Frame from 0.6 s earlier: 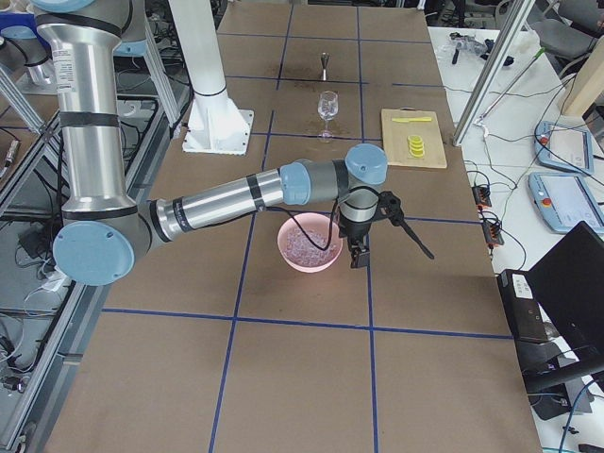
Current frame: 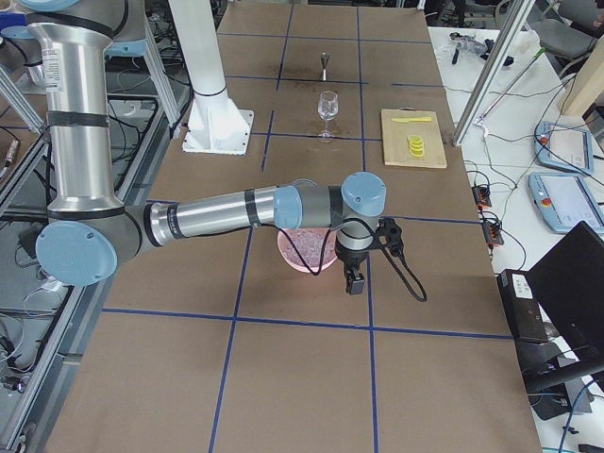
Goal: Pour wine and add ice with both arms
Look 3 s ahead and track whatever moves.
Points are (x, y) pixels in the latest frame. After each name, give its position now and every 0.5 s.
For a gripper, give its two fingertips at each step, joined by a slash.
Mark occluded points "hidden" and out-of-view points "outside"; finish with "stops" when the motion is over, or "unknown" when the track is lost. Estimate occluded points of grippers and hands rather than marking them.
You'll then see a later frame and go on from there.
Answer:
robot's right gripper: (341, 258)/(349, 289) (341, 276)/(345, 310) (346, 286)/(349, 321) (346, 289)/(348, 324) stops

